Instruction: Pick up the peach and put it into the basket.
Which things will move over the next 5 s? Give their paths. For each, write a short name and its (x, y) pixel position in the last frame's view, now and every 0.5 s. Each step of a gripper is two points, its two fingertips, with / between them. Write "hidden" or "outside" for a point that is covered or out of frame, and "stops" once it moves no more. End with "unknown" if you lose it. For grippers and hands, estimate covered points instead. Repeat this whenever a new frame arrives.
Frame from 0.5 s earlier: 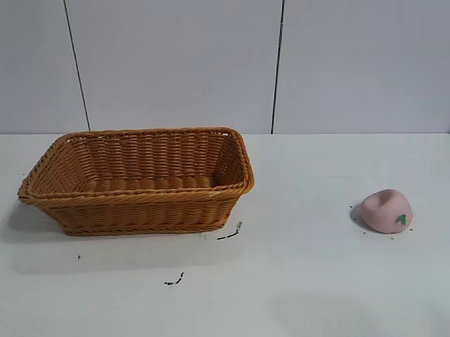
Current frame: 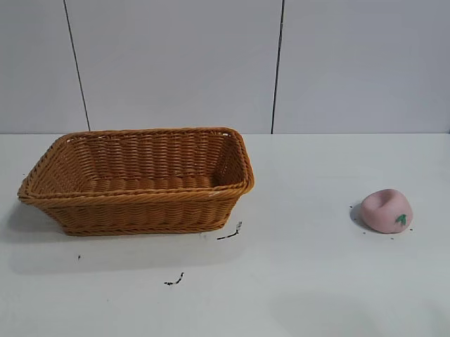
pink peach: (387, 211) (387, 211) (387, 211) (387, 211) (387, 211) (387, 211) (390, 201) (404, 149) (403, 73) (287, 48) (174, 118)
black gripper: outside outside outside outside (396, 157)/(447, 155) (365, 201)/(428, 200) (365, 201)/(417, 199) (390, 148)/(422, 141) (392, 73)/(416, 63) (277, 46)/(299, 38) (164, 117)/(185, 108)

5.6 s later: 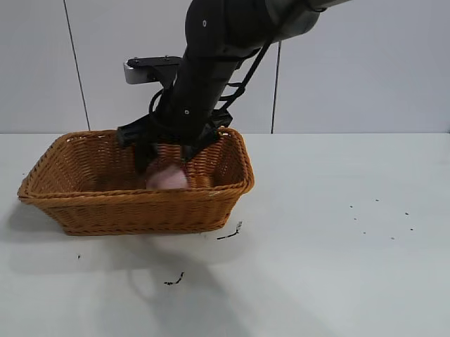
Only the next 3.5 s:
black gripper: (140, 173)/(186, 160) (139, 84)/(202, 79) (265, 71)/(324, 72) (335, 65)/(392, 67) outside outside outside outside

